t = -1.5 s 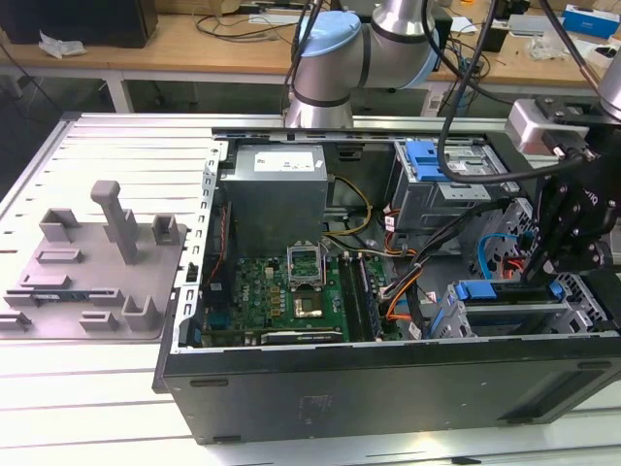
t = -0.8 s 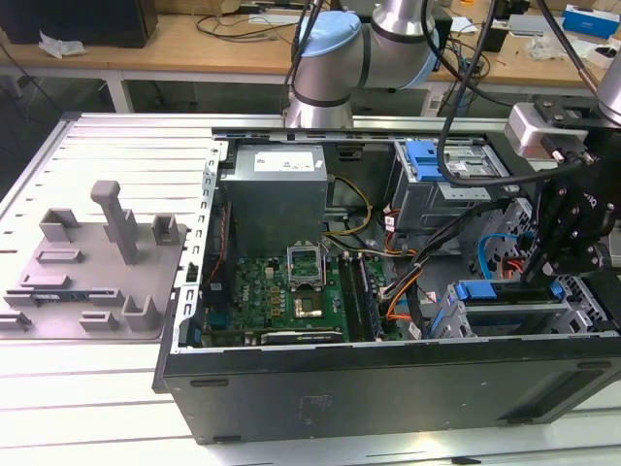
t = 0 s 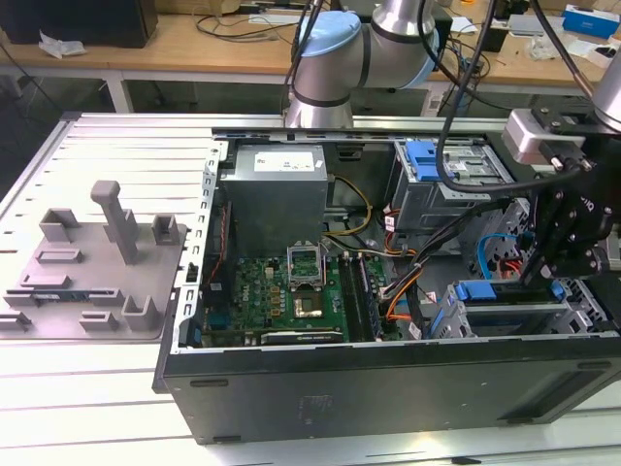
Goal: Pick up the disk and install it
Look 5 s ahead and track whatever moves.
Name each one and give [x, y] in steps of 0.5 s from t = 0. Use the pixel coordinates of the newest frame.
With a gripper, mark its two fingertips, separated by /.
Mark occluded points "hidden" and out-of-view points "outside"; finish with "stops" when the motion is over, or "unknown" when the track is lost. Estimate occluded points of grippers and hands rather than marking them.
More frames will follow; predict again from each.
gripper: [534, 277]/[536, 283] [532, 279]/[534, 284] [529, 272]/[538, 291] [533, 255]/[550, 290] [551, 233]/[569, 263] [560, 238]/[566, 247] [560, 238]/[565, 247] [559, 238]/[565, 246] [559, 237]/[565, 246] [558, 235]/[564, 244] [557, 230]/[563, 238]

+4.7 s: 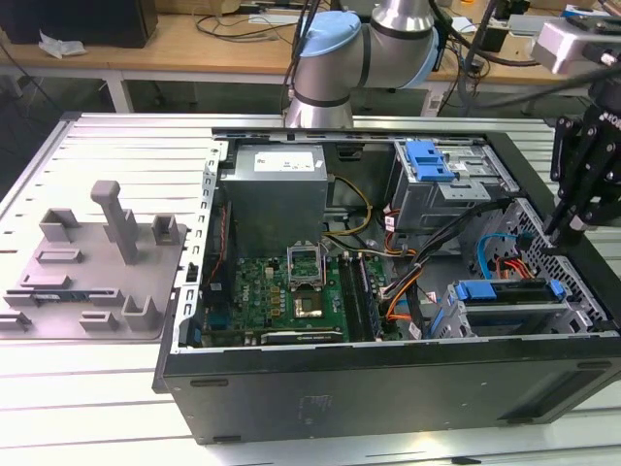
gripper: [557, 233]/[563, 241] [550, 220]/[556, 227] [540, 206]/[546, 211] [528, 204]/[534, 209] [525, 211]/[531, 216] [522, 214]/[533, 222] [522, 212]/[536, 223] [522, 217]/[537, 228] [525, 221]/[539, 232] [525, 225]/[540, 236] [523, 228]/[537, 239]

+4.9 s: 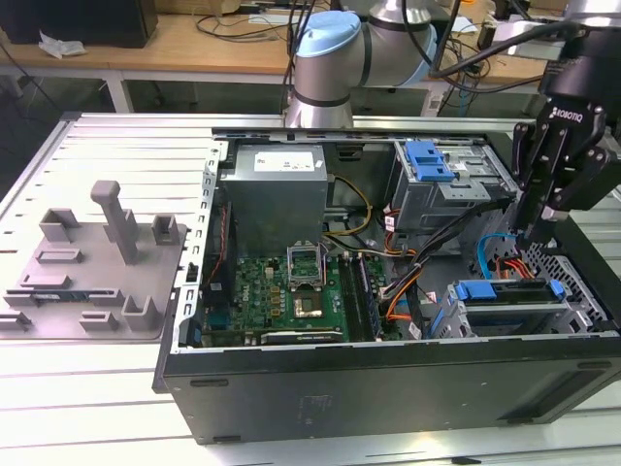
gripper: [523, 228]/[537, 239] [525, 230]/[538, 240] [525, 232]/[533, 240] [521, 235]/[530, 242] [519, 239]/[522, 241] [519, 239]/[522, 242] [519, 236]/[522, 239] [522, 241]/[525, 245] [521, 243]/[524, 246] [509, 244]/[511, 248] [510, 250]/[513, 254]

